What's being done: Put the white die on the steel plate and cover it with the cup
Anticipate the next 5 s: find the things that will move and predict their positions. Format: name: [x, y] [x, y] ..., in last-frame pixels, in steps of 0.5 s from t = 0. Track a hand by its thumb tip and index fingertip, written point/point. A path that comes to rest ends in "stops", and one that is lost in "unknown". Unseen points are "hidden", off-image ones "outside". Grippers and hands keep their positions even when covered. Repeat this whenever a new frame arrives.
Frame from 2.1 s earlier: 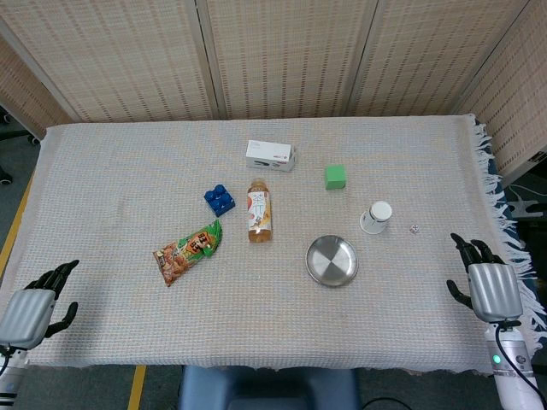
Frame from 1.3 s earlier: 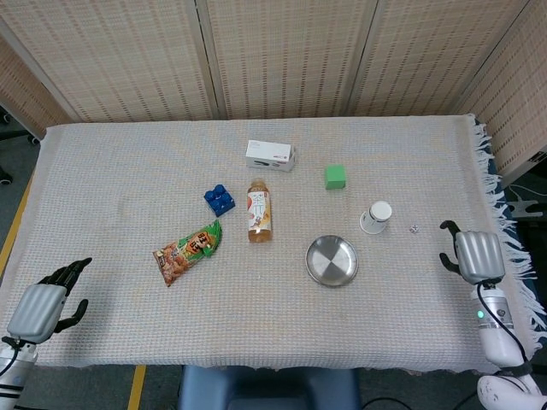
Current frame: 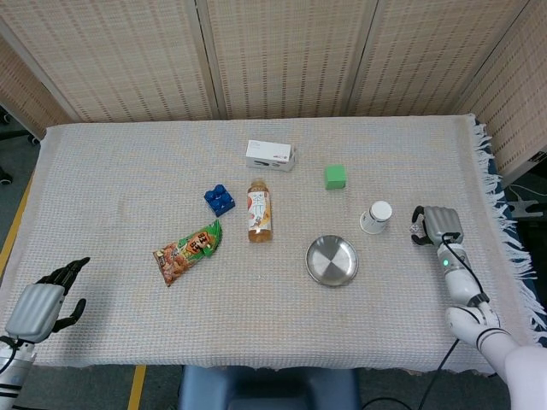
white die: [414, 229] [414, 229] [414, 229] [408, 232] [387, 246] [371, 255] [351, 259] [339, 267] [338, 272] stops
right robot hand: [413, 236]/[413, 222] [412, 234]/[414, 223] [413, 234]/[415, 224] [407, 237]/[408, 227] [388, 250]/[387, 240] [372, 260]/[370, 250] [353, 264]/[350, 254] [361, 248]/[353, 223] [379, 221]/[376, 189] [379, 222]/[377, 192] [377, 222]/[376, 196]

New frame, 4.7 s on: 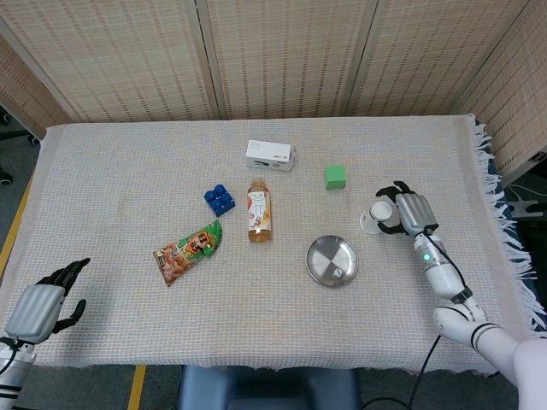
white paper cup: [375, 218] [373, 215] [345, 241] [332, 261] [332, 263] [335, 249] [330, 253] [335, 250] [337, 248] [332, 255] [341, 243]
round steel plate: [332, 261] [332, 261] [332, 261] [332, 261] [332, 261] [332, 258] [334, 254] [335, 253] [336, 251] [334, 253] [339, 247]
right robot hand: [379, 223]/[376, 195] [376, 222]/[376, 197] [352, 247]/[347, 222] [339, 265]/[331, 241] [338, 268]/[330, 244] [340, 256]/[333, 233] [337, 260]/[330, 237] [341, 256]/[334, 233] [342, 255]/[336, 232] [339, 261]/[331, 238] [347, 249]/[341, 227]

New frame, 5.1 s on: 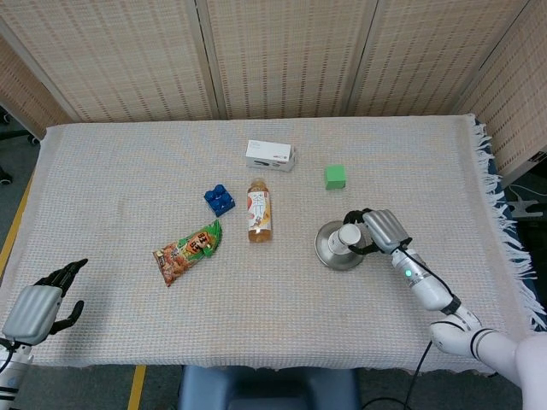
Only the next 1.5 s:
white paper cup: [344, 239] [346, 243] [392, 234] [400, 238]
right robot hand: [350, 246]/[344, 224] [353, 251]/[346, 227] [395, 244]/[393, 221] [403, 248]/[403, 225]

